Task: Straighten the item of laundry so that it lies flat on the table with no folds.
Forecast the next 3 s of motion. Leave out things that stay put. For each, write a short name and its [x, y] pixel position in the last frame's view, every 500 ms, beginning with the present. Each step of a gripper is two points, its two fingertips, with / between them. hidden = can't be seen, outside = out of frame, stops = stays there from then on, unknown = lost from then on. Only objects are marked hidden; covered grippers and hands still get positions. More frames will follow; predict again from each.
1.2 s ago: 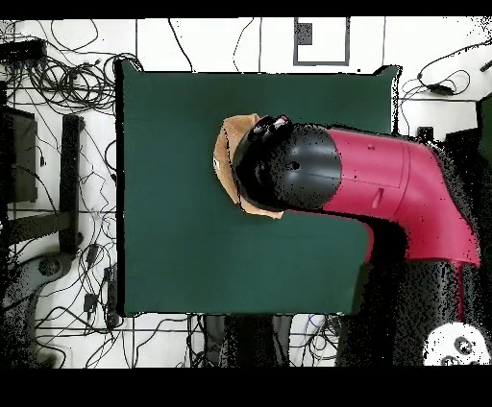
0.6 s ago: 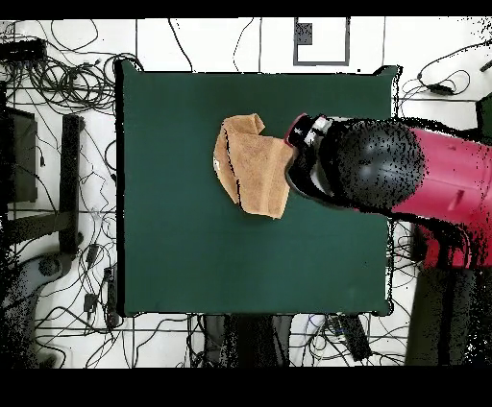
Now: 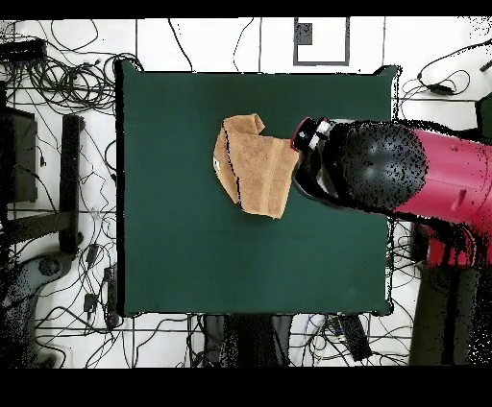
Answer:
gripper: [325, 135]/[344, 147] [327, 134]/[346, 145] [325, 136]/[343, 146] [325, 135]/[344, 146] [322, 136]/[341, 146] [316, 138]/[334, 148] [306, 147]/[323, 155]

